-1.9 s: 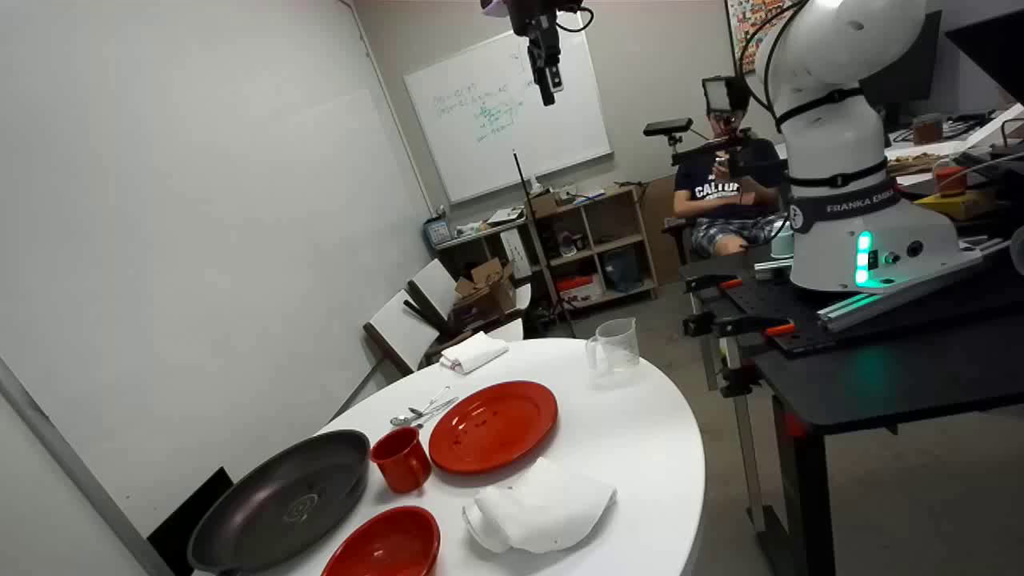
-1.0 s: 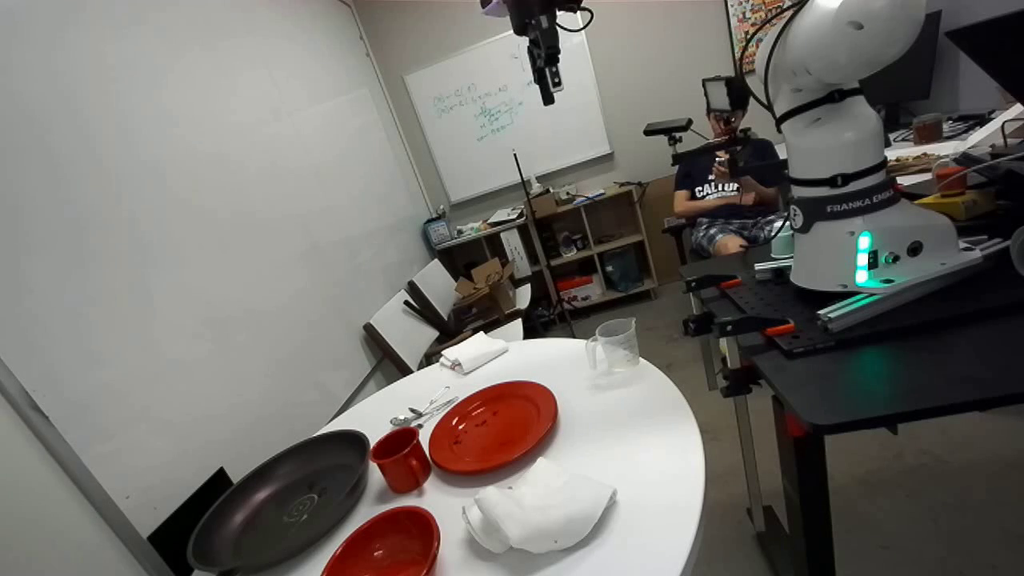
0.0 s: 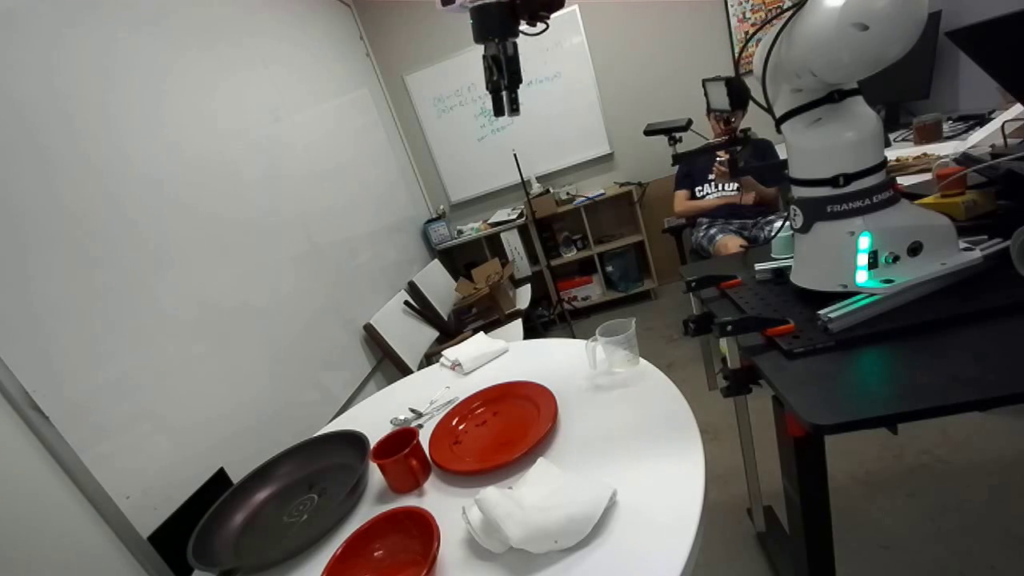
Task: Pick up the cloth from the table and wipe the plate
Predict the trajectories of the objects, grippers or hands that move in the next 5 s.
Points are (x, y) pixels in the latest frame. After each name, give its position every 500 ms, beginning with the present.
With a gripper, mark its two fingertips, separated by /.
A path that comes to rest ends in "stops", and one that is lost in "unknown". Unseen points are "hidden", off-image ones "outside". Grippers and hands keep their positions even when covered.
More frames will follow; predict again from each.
gripper: (497, 117)/(511, 118) (473, 158)/(493, 159) (444, 195)/(462, 201) (443, 235)/(457, 246) (472, 274)/(478, 294) (511, 307)/(525, 332) (532, 328)/(556, 354) (539, 330)/(565, 356) stops

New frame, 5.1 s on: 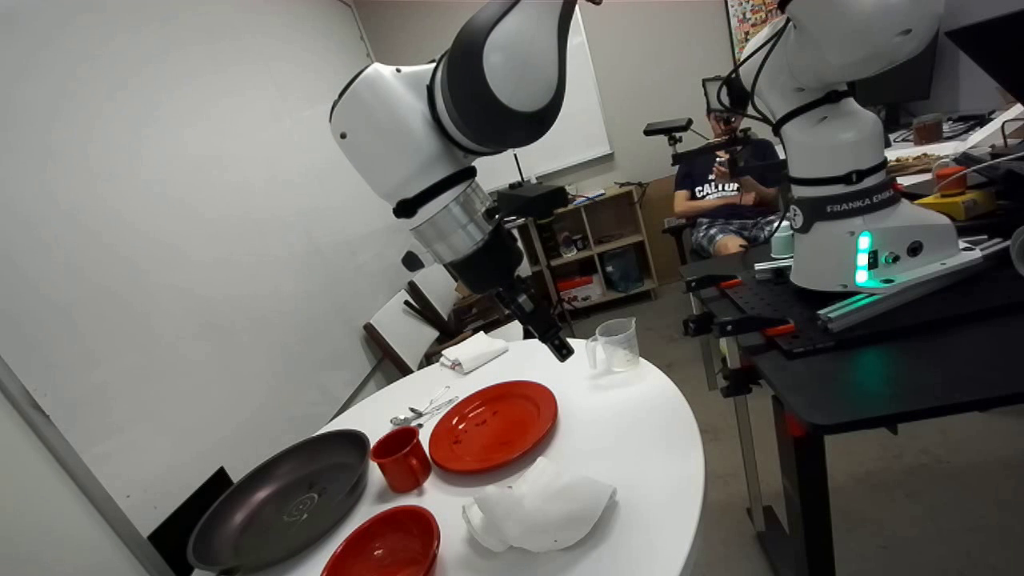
white cloth: (538, 509) (538, 509) (538, 509) (538, 509) (539, 511) (539, 512) (541, 512) (543, 510) (544, 512) (541, 513) (517, 453)
gripper: (538, 332)/(564, 358) (553, 371)/(576, 405) (566, 418)/(583, 467) (549, 448)/(557, 505) (532, 464)/(530, 523) (524, 482)/(514, 544) (540, 488)/(528, 550) (548, 490)/(535, 551) (551, 508)/(544, 545) (548, 513)/(545, 528) (502, 472)/(498, 486)

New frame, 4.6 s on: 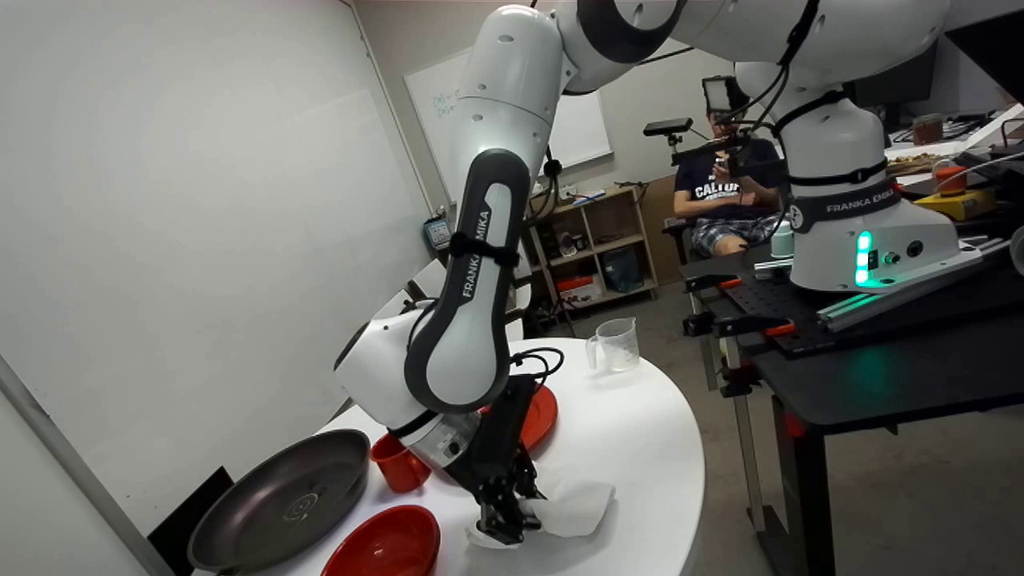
white cloth: (541, 514) (511, 438) (482, 362) (488, 340) (486, 333) (485, 359) (487, 392) (488, 407) stops
gripper: (545, 512)/(541, 527) (493, 452)/(488, 466) (485, 364)/(480, 375) (486, 339)/(478, 348) (486, 329)/(478, 337) (479, 354)/(470, 361) (477, 387)/(467, 394) (478, 398)/(468, 405) stops

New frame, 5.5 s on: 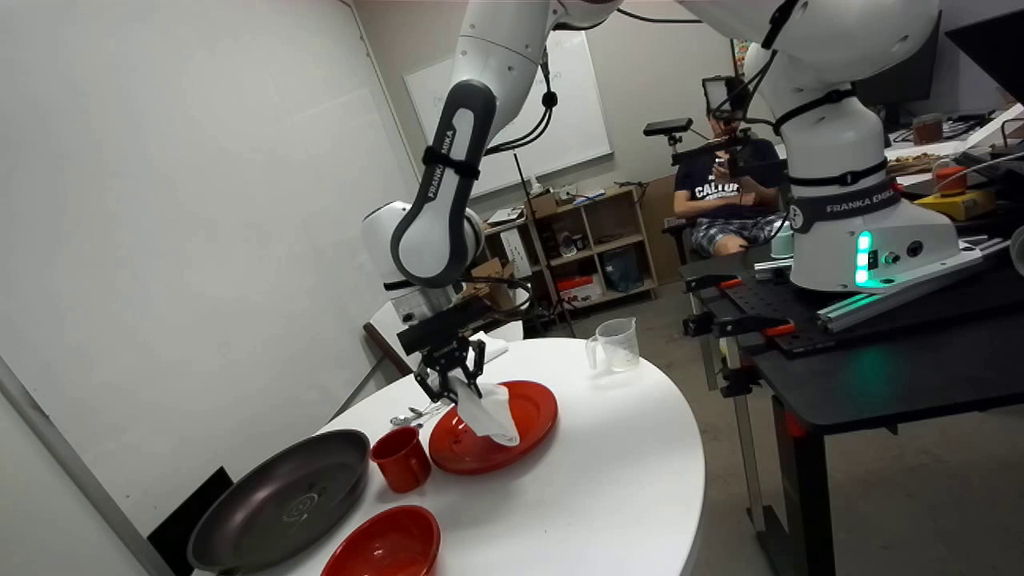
white cloth: (485, 413) (487, 421) (494, 422) (477, 422) (463, 427) (467, 436) (480, 432) (493, 419) (502, 409) (491, 411) (478, 422)
gripper: (476, 403)/(465, 409) (479, 414)/(469, 418) (487, 423)/(477, 427) (471, 423)/(461, 426) (454, 418)/(443, 420) (457, 444)/(445, 446) (477, 434)/(466, 438) (486, 423)/(477, 428) (492, 411)/(484, 417) (478, 410)/(470, 416) (461, 424)/(452, 430)

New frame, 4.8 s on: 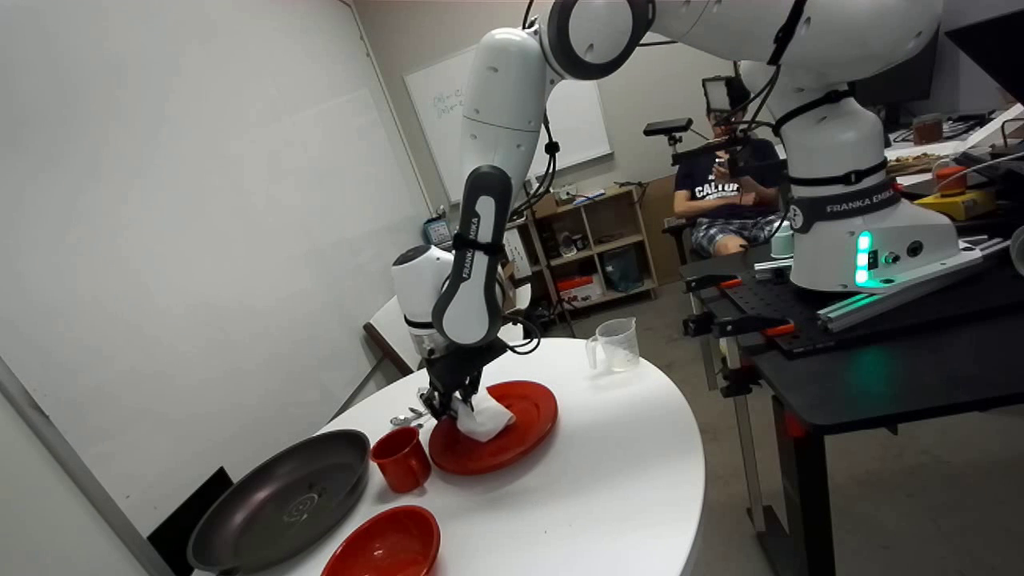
white cloth: (482, 416) (474, 430) (472, 435) (482, 421) (489, 414) (506, 408) (511, 413) (507, 423) (489, 434) (477, 425) (485, 413)
gripper: (466, 417)/(457, 423) (456, 438)/(446, 444) (456, 439)/(446, 444) (471, 423)/(462, 428) (480, 416)/(470, 420) (499, 411)/(489, 414) (519, 407)/(510, 410) (511, 422)/(501, 426) (480, 439)/(469, 443) (466, 424)/(456, 428) (474, 410)/(464, 414)

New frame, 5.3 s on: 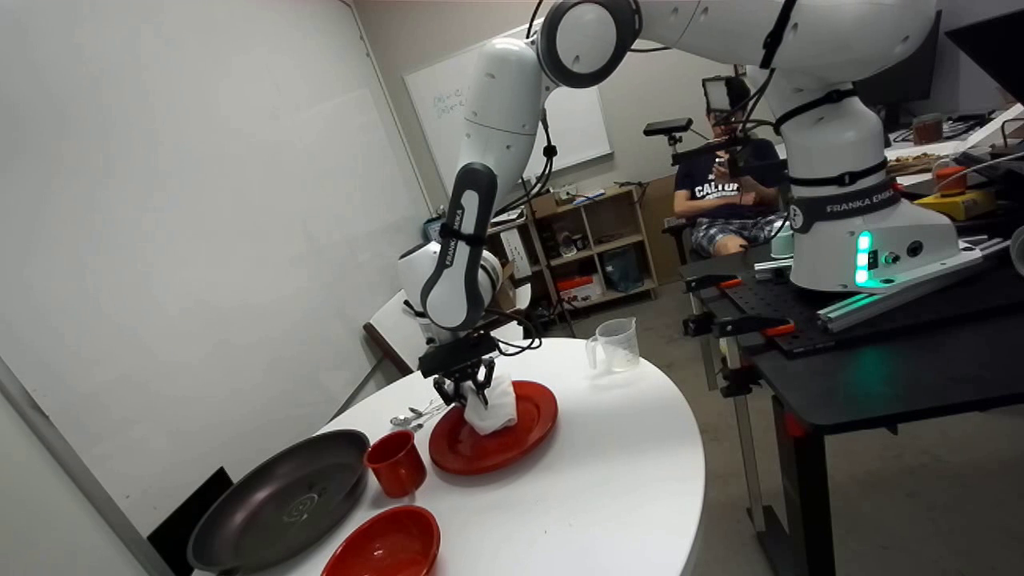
white cloth: (490, 406) (502, 406) (517, 405) (506, 407) (470, 422) (452, 435) (455, 433) (463, 426) (472, 421) (487, 414) (501, 406)
gripper: (482, 407)/(473, 411) (496, 408)/(487, 412) (512, 408)/(503, 411) (509, 407)/(499, 410) (463, 418)/(452, 421) (434, 434)/(423, 437) (445, 430)/(434, 433) (454, 426)/(444, 429) (465, 423)/(454, 426) (474, 418)/(464, 420) (493, 407)/(484, 410)

